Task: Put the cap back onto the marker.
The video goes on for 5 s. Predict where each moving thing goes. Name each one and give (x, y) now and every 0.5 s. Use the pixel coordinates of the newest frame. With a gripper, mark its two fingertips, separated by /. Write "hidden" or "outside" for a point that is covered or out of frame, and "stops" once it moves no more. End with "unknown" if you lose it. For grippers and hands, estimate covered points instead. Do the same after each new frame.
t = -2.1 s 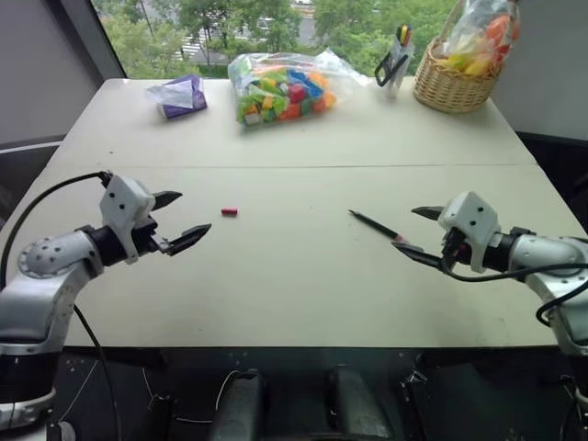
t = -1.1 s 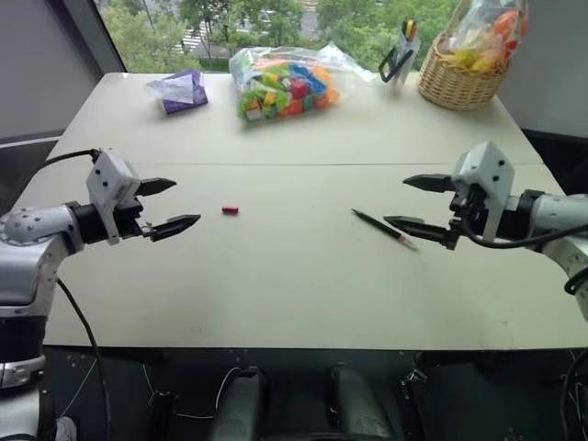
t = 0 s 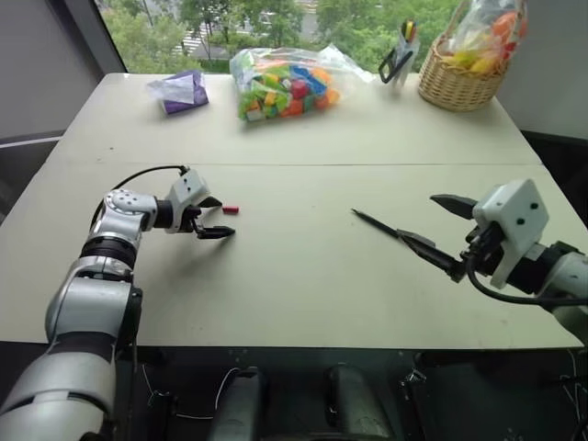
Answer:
red marker cap: (231, 210) (233, 210) (235, 210) (238, 211) (242, 212) (244, 212) (247, 212) (249, 212) (250, 213) (245, 220) (240, 225)
left gripper: (222, 204)/(236, 231) (226, 204)/(238, 227) (228, 205)/(239, 224) (232, 207)/(240, 221) (236, 210)/(240, 218) (237, 207)/(245, 221) (242, 206)/(250, 220) (249, 208)/(255, 217) (252, 210)/(255, 216) (248, 216)/(250, 223) (243, 220)/(246, 229)
right gripper: (429, 198)/(397, 232) (430, 195)/(397, 230) (431, 192)/(398, 228) (431, 191)/(397, 226) (426, 192)/(394, 227) (425, 191)/(394, 227) (426, 190)/(394, 226) (425, 190)/(393, 227) (424, 196)/(393, 230) (411, 203)/(385, 230) (397, 205)/(376, 228)

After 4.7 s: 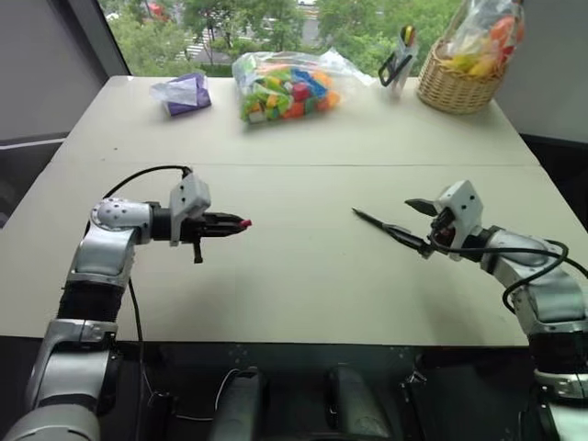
red marker cap: (242, 224) (239, 225) (237, 226) (241, 223) (265, 222) (275, 218) (277, 216) (280, 217) (284, 217) (285, 224) (286, 227)
black marker: (385, 230) (384, 227) (383, 225) (381, 227) (363, 217) (351, 218) (343, 223) (336, 221) (335, 220) (332, 227) (330, 230)
left gripper: (244, 220)/(247, 228) (241, 221)/(245, 229) (239, 221)/(243, 230) (243, 219)/(247, 228) (267, 217)/(270, 226) (277, 213)/(279, 222) (280, 212)/(282, 221) (283, 214)/(285, 222) (287, 213)/(289, 222) (288, 220)/(289, 229) (289, 224)/(289, 232)
right gripper: (404, 201)/(381, 226) (393, 208)/(373, 230) (382, 215)/(368, 232) (378, 222)/(375, 229) (359, 212)/(356, 221) (347, 214)/(345, 222) (339, 217)/(337, 226) (333, 216)/(332, 225) (331, 216)/(330, 225) (328, 222)/(327, 231) (327, 225)/(326, 233)

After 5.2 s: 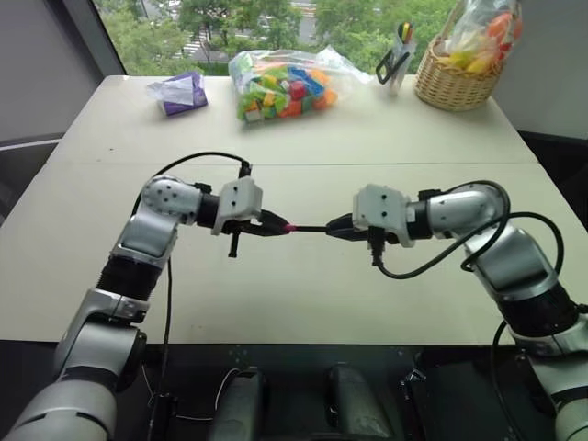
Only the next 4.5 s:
red marker cap: (287, 228) (286, 224) (285, 226) (286, 226) (281, 231) (274, 241) (307, 237) (378, 220) (448, 203) (456, 218)
black marker: (329, 230) (328, 226) (326, 228) (327, 226) (322, 230) (314, 238) (342, 239) (401, 236) (461, 232) (461, 248)
left gripper: (289, 224)/(289, 232) (288, 220)/(289, 230) (288, 222)/(288, 232) (289, 221)/(289, 231) (294, 215)/(295, 232) (301, 209)/(300, 238) (298, 198)/(298, 244) (300, 195)/(305, 238) (302, 191)/(312, 232) (302, 191)/(312, 232)
right gripper: (326, 224)/(325, 233) (325, 221)/(324, 231) (323, 222)/(323, 232) (325, 221)/(324, 231) (320, 226)/(320, 235) (313, 234)/(313, 242) (341, 233)/(340, 241) (401, 228)/(397, 233) (460, 223)/(454, 226) (464, 239)/(456, 241)

